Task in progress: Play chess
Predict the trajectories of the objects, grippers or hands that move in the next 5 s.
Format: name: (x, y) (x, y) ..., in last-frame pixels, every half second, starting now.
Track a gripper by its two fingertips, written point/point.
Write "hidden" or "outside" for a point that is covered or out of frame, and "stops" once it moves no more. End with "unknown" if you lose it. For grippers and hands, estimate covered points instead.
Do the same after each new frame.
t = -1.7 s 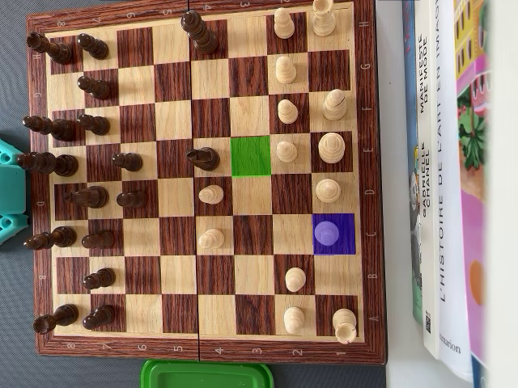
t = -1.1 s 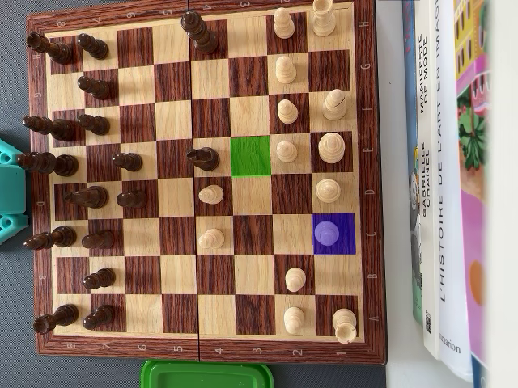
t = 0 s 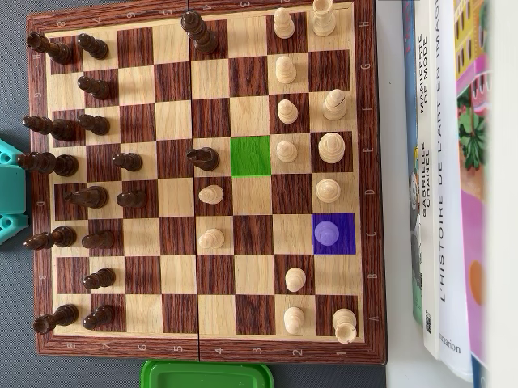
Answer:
gripper: outside outside outside outside outside outside (56, 131)/(55, 174) (187, 185)/(185, 210) (216, 192)/(214, 215) (276, 231)/(272, 252) (319, 236)/(316, 255)

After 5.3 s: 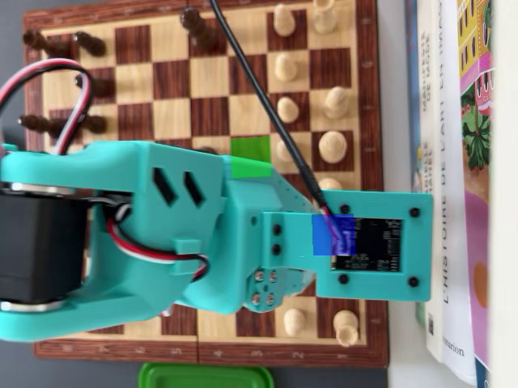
gripper: (335, 238)/(331, 257) (350, 240)/(346, 259) (349, 236)/(346, 255) (352, 236)/(348, 254) (351, 236)/(349, 246) (350, 244)/(349, 248) (350, 244)/(349, 246) (338, 240)/(338, 243) (295, 220)/(295, 222) (249, 163)/(249, 166) (238, 146)/(238, 148)

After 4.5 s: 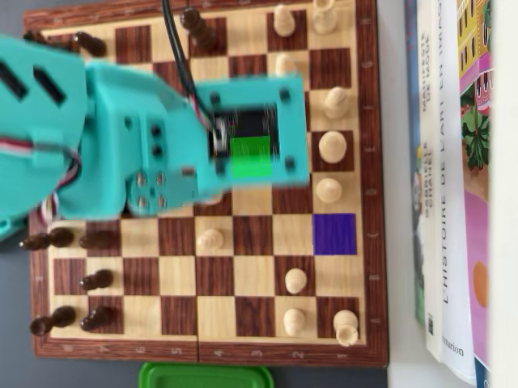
gripper: (249, 163)/(249, 166) (238, 146)/(238, 148) (250, 147)/(250, 150) (250, 148)/(249, 150) (259, 149)/(259, 152) (259, 153)/(259, 156) (259, 153)/(259, 156) (267, 153)/(267, 156) (268, 155)/(268, 158) (268, 155)/(268, 157) (263, 155)/(262, 160)

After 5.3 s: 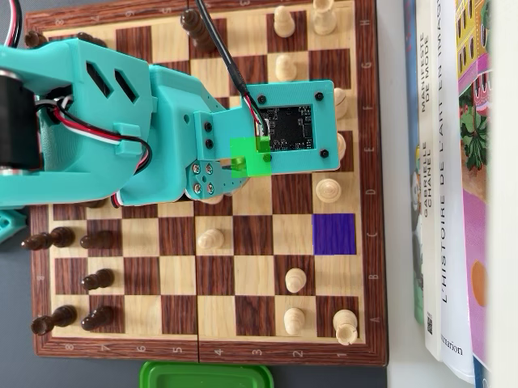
gripper: (263, 155)/(262, 161) (263, 155)/(262, 166) (266, 151)/(265, 164) (259, 151)/(258, 167) (208, 193)/(205, 210) (215, 192)/(213, 211) (123, 153)/(121, 179) outside outside outside outside

